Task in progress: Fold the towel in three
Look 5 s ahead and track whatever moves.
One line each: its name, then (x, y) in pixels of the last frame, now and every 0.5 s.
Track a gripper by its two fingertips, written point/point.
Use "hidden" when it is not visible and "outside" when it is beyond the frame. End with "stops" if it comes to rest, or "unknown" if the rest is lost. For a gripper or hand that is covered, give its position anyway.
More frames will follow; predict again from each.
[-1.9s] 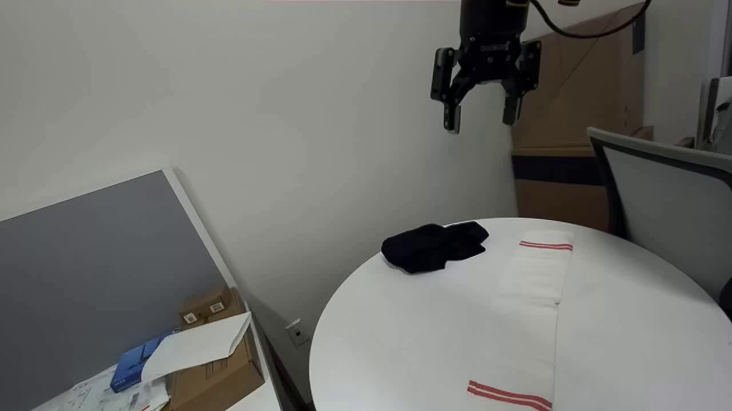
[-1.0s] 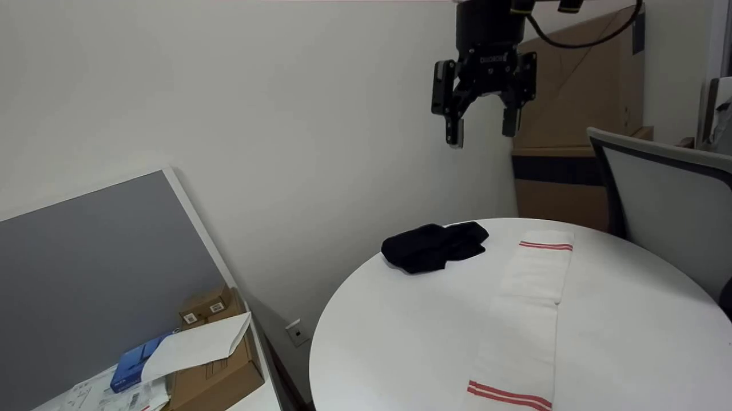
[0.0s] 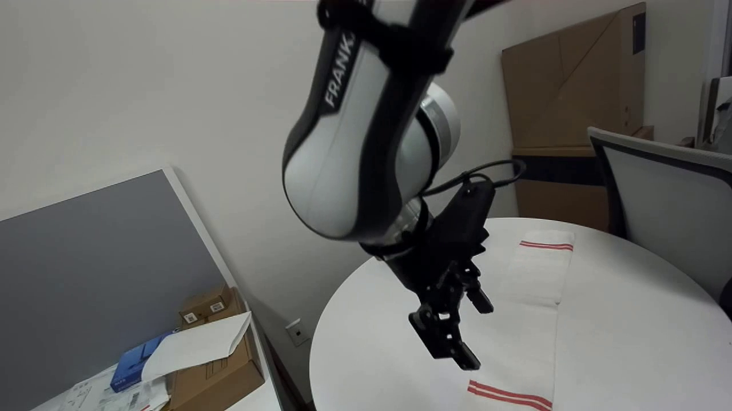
white towel with red stripes: (526, 324) (526, 324) (526, 324) (526, 324) (526, 324) (526, 324) (526, 323) (525, 326) (517, 336) (495, 349) (454, 362)
gripper: (486, 310)/(472, 361) (471, 333)/(471, 384) (464, 347)/(459, 395) (468, 378)/outside (468, 371)/outside (481, 394)/outside (501, 399)/outside outside outside (413, 377)/(413, 379) (359, 356)/(358, 358)

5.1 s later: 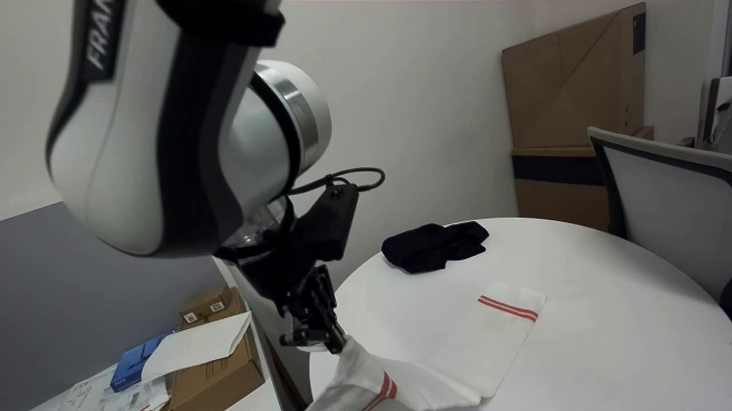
white towel with red stripes: (440, 365) (365, 342) (382, 334) (405, 327) (429, 320) (454, 309) (469, 316) (453, 335) (425, 358) (426, 364) (433, 365)
gripper: (342, 344)/(341, 346) (290, 264)/(289, 266) (308, 205)/(308, 207) (379, 220)/(378, 221) (415, 217)/(415, 218) (458, 206)/(458, 207) (477, 213)/(477, 214) (420, 258)/(420, 259) (365, 311)/(364, 312) (369, 344)/(368, 346) (411, 331)/(410, 332)

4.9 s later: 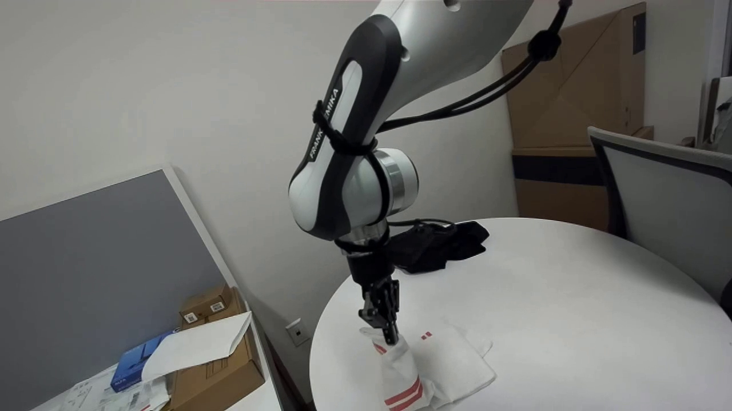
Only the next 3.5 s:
white towel with red stripes: (430, 366) (441, 361) (453, 356) (468, 365) stops
gripper: (395, 342)/(394, 343) (453, 302)/(452, 303) (482, 303)/(481, 306) (489, 303)/(486, 320) (480, 295)/(475, 320) (459, 294)/(438, 317) (516, 261)/(485, 291) (561, 249)/(520, 279)

